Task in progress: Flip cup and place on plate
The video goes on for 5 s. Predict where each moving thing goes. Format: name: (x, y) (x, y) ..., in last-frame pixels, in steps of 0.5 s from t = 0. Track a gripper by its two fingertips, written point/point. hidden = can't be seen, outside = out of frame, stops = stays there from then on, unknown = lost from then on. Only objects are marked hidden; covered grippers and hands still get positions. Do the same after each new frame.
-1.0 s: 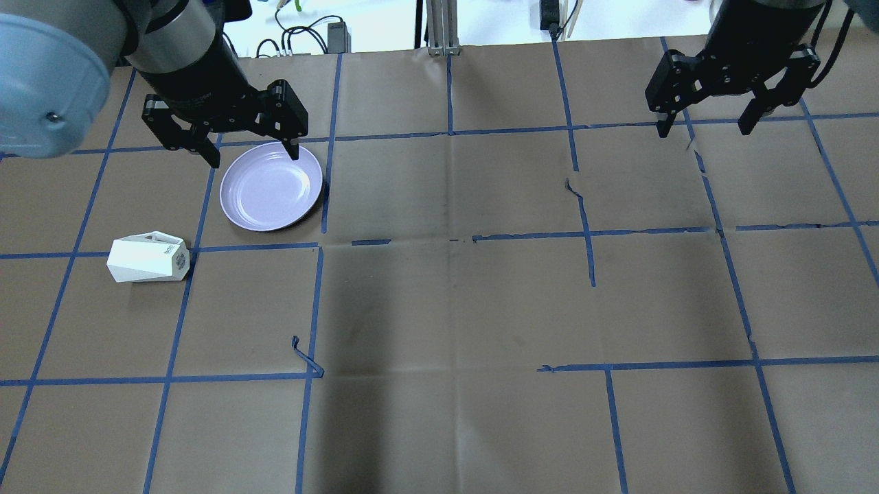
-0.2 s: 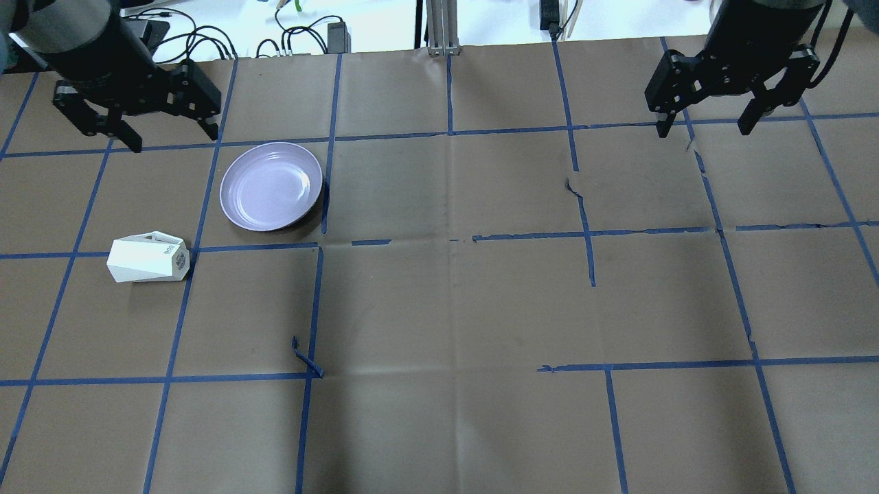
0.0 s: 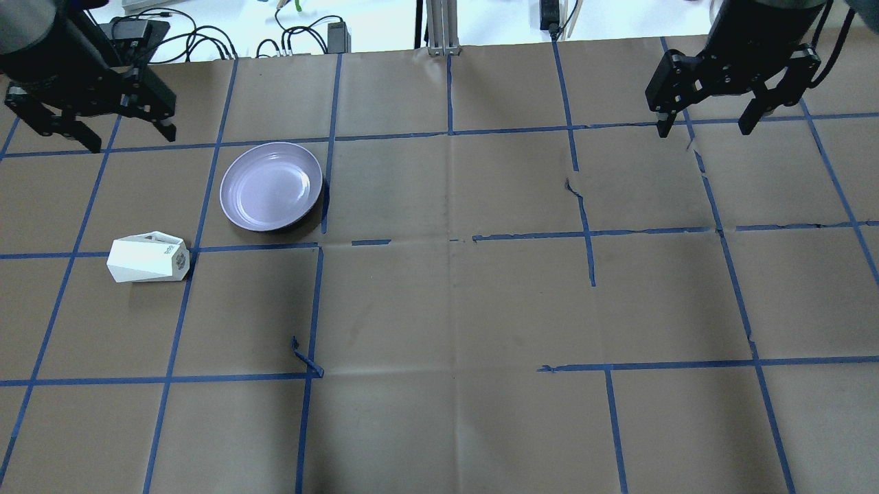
white faceted cup: (148, 258) (148, 258) (148, 258) (148, 258) (148, 258) (148, 258) (148, 258) (149, 254) (147, 249) (123, 233) (54, 187)
robot's left gripper: (100, 146)/(169, 136) outside/(39, 168) outside outside/(16, 207) (54, 246)/(59, 232) (112, 264)/(100, 252) (129, 259)/(112, 245) (135, 241)/(121, 229) (134, 236)/(130, 233) (105, 214)/(104, 213) (37, 159)/(36, 157)

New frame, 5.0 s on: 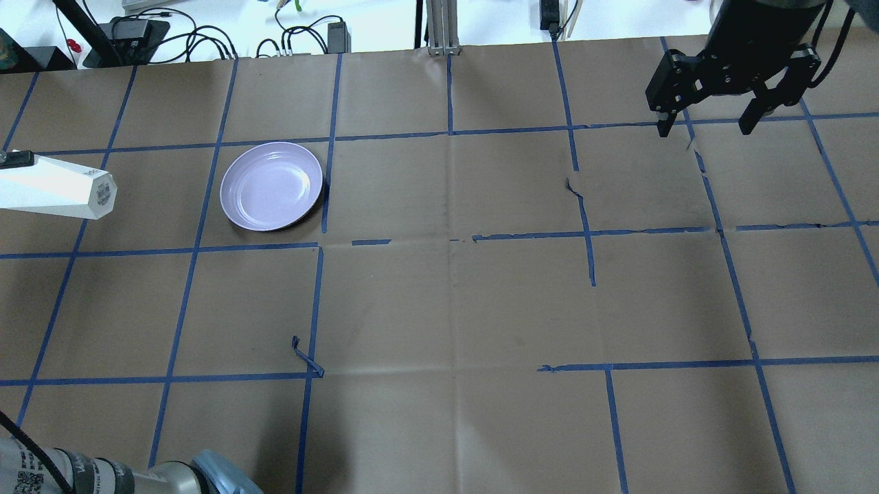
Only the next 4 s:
white faceted cup: (54, 187) (75, 163) (139, 140) (192, 138) (229, 157) (261, 180) stops
robot's left gripper: (37, 159)/(36, 157) (67, 128)/(67, 126) (157, 104)/(159, 103) (213, 107)/(216, 106) (250, 145)/(252, 145) (272, 165)/(274, 165) (272, 166)/(282, 165) (230, 161)/(280, 160) (217, 171)/(281, 169)

